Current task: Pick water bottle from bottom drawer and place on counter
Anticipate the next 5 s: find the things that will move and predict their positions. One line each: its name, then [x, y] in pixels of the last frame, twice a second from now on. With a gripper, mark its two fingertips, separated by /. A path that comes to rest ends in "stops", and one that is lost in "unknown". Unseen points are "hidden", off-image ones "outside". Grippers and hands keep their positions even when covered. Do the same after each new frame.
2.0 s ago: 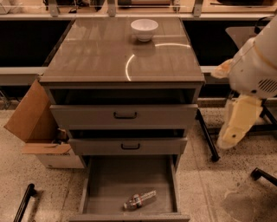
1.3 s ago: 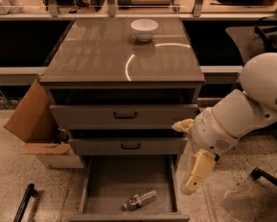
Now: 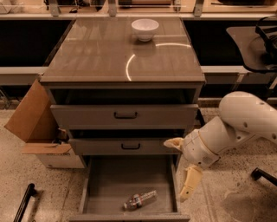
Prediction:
robot gripper with yellow fingers: [164, 144]/[182, 200] [158, 150]/[175, 203] [151, 157]/[168, 206] [149, 159]/[167, 205] [146, 162]/[164, 205] [141, 167]/[160, 207] [141, 168]/[160, 207] [141, 170]/[161, 208] [141, 172]/[161, 208] [141, 172]/[160, 207] [141, 173]/[158, 207]

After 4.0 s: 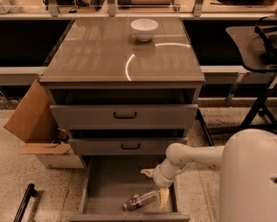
clear plastic water bottle: [140, 200] [140, 200] [140, 200] [140, 200] [140, 200] [140, 200] [140, 200] [140, 199] [139, 199] [144, 196] [158, 187]
robot gripper with yellow fingers: [141, 172]/[161, 208] [141, 172]/[160, 207] [141, 173]/[158, 207] [141, 174]/[156, 207] [141, 175]/[155, 208] [139, 178]/[153, 210] [138, 185]/[148, 208] [137, 191]/[144, 205] [137, 192]/[143, 204] [142, 189]/[148, 202] [156, 180]/[162, 194]

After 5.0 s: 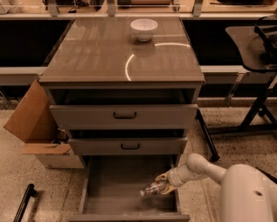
clear plastic water bottle: [158, 187] [163, 184] [168, 180] [173, 175] [178, 163] [183, 151] [186, 144] [189, 130] [191, 111] [193, 94] [186, 77]
robot gripper with yellow fingers: [156, 180]/[162, 194] [161, 175]/[167, 190] [166, 171]/[171, 185] [170, 166]/[176, 180] [174, 153]/[183, 169] [179, 141]/[189, 158] [184, 133]/[193, 152] [185, 119]/[195, 138] [187, 99]/[195, 120] [189, 81]/[197, 103] [183, 64]/[192, 87]

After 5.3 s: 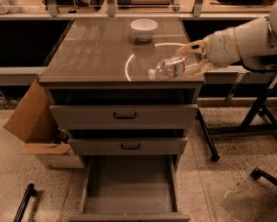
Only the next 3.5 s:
clear plastic water bottle: [180, 66] [167, 58] [153, 53] [147, 54] [146, 54] [148, 54] [152, 59] [155, 60]
robot gripper with yellow fingers: [177, 52]/[186, 76] [165, 44]/[173, 69] [153, 42]/[160, 65] [147, 44]/[152, 65] [146, 44]/[151, 64] [148, 41]/[154, 64] [152, 33]/[159, 69] [155, 26]/[162, 71]

